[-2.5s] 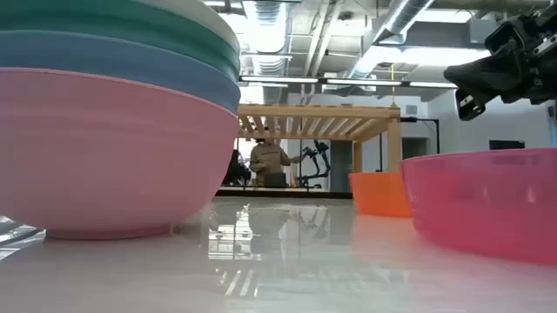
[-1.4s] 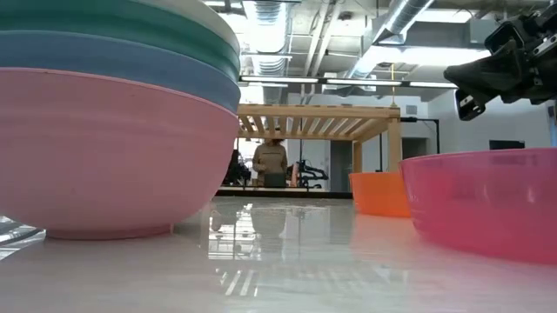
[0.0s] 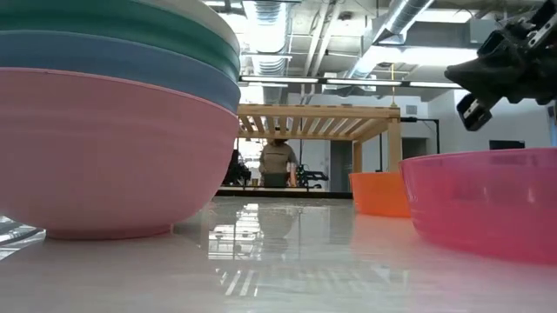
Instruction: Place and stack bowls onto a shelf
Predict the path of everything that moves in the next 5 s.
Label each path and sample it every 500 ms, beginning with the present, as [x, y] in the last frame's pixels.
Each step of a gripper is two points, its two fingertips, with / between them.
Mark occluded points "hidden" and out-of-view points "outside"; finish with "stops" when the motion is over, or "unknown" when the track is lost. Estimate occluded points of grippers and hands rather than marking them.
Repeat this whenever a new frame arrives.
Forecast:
robot's left gripper: [123, 54]/[123, 47] [122, 63]/[123, 55] [126, 6]/outside outside outside [128, 1]/outside outside outside outside outside outside
robot's right gripper: [445, 75]/[442, 80] [445, 56]/[442, 62] outside [474, 82]/[479, 93] [488, 131]/[489, 136] [510, 167]/[508, 172] [499, 169]/[501, 172] [429, 105]/[433, 116] [318, 18]/[323, 36] [206, 32]/[223, 52] [192, 70]/[212, 84]

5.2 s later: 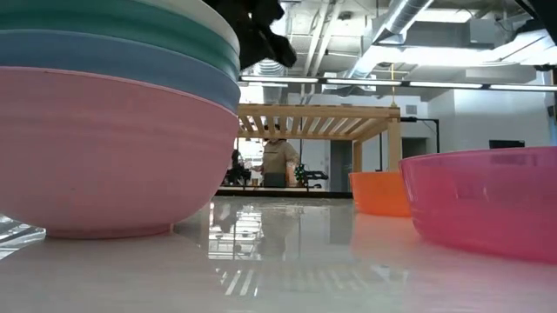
light pink bowl: [99, 150] [104, 148] [112, 150] [118, 154] stops
blue bowl: [102, 116] [107, 112] [114, 115] [120, 123] stops
green bowl: [104, 85] [110, 79] [126, 87] [145, 103] stops
cream bowl: [108, 57] [116, 51] [132, 30] [151, 3] hidden hidden [227, 96] [229, 102] stops
robot's right gripper: [189, 78]/[210, 91] [190, 92]/[203, 100] [192, 63]/[194, 64] [202, 17]/[203, 18] outside [249, 52]/[250, 52] [253, 94]/[254, 94] [255, 102]/[256, 102] [251, 98]/[255, 100] [247, 72]/[258, 83] [259, 25]/[272, 40]

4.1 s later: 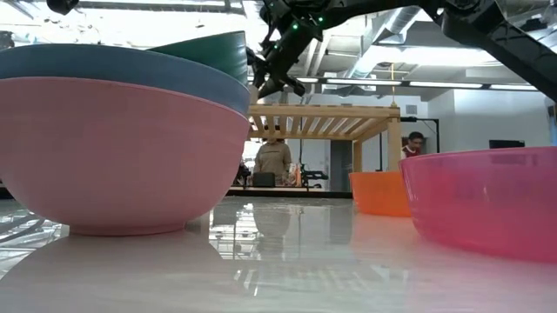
light pink bowl: [118, 154] [118, 154] [118, 154] [118, 154] [111, 153] [107, 152] [125, 154] [156, 158] [163, 159] stops
blue bowl: [120, 123] [120, 123] [120, 123] [120, 123] [113, 121] [109, 120] [126, 124] [157, 131] [164, 133] stops
green bowl: [145, 103] [145, 103] [145, 103] [145, 103] [138, 102] [133, 101] [146, 104] [163, 95] [156, 50] [187, 18] [215, 20]
robot's right gripper: [250, 96]/[255, 99] [245, 44]/[255, 57] [248, 23]/[262, 39] [214, 39]/[235, 56] [198, 13]/[221, 39] [205, 29]/[234, 56] [205, 57]/[240, 81] [230, 74]/[244, 82] [236, 74]/[238, 75] [233, 12]/[233, 13] [241, 28]/[242, 29]

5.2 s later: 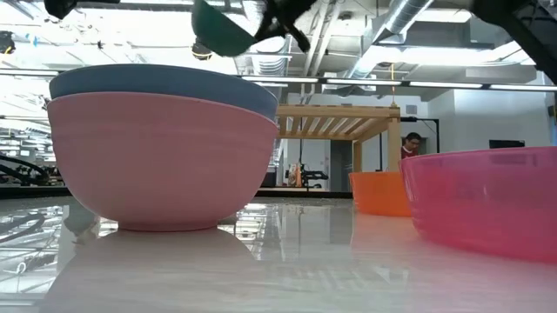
green bowl: [223, 28] [226, 70] [229, 80] [231, 91] [231, 92] hidden hidden hidden hidden hidden hidden
robot's left gripper: outside outside outside outside outside [121, 0]/outside outside outside [219, 1]/[219, 1] [223, 58]/[223, 58] [221, 76]/[221, 76]
robot's right gripper: [254, 43]/[254, 43] [256, 76]/[257, 77] [261, 82]/[261, 82] [257, 78]/[262, 83] [243, 50]/[248, 54] [239, 82]/[239, 82] [232, 56]/[232, 57] outside outside outside outside

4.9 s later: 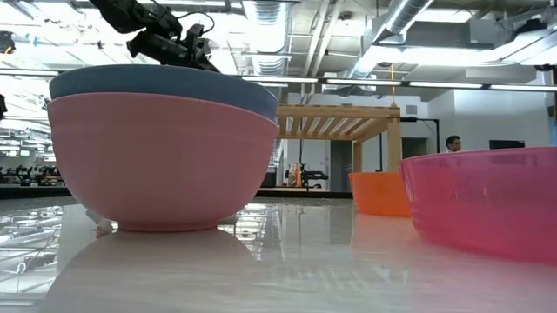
light pink bowl: [163, 159] [163, 159] [163, 159] [163, 159] [163, 159] [163, 159] [163, 159] [202, 149] [191, 143] [198, 156] [198, 156]
blue bowl: [164, 133] [164, 133] [164, 133] [164, 133] [164, 133] [164, 133] [164, 133] [206, 121] [209, 41] [211, 4] [234, 17]
robot's left gripper: [223, 73]/[223, 73] [220, 70]/[220, 70] outside outside outside outside [133, 3]/outside [134, 9]/[134, 5] [135, 10]/[135, 6] [138, 9]/[138, 6] [159, 25]/[159, 22]
robot's right gripper: outside outside outside outside/[265, 12] [226, 69]/[238, 85] [230, 90]/[243, 102] [235, 124]/[246, 132] [248, 129]/[248, 130] [238, 60]/[239, 61] [234, 8]/[235, 9] [262, 35]/[263, 36]

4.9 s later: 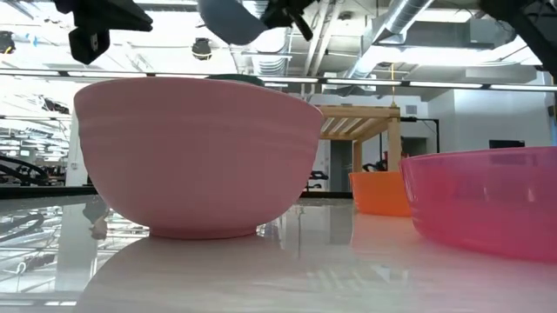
blue bowl: [231, 17] [242, 17] [247, 27] [240, 57] [240, 71] [239, 83] [239, 83] [242, 85] [242, 85] hidden hidden
green bowl: [233, 91] [233, 91] [233, 91] [233, 91] [235, 91] [238, 91] [238, 91] [241, 92] [242, 92] [244, 90] [245, 89]
robot's left gripper: [155, 21]/[155, 18] [176, 27]/[177, 24] [185, 17]/[186, 15] [196, 39]/[197, 37] [196, 37]/[197, 35] [197, 35]/[198, 33] [196, 34]/[196, 33] [197, 27]/[198, 26] [233, 43]/[234, 42] [236, 69]/[236, 68] [227, 36]/[227, 35]
robot's right gripper: [257, 31]/[258, 31] [276, 44]/[277, 45] [270, 38]/[270, 38] [260, 70]/[261, 71] [260, 71]/[263, 73] [252, 52]/[259, 61] [242, 59]/[244, 62] [246, 40]/[246, 40] [266, 13]/[266, 14] [269, 14]/[270, 15] [256, 46]/[256, 46]

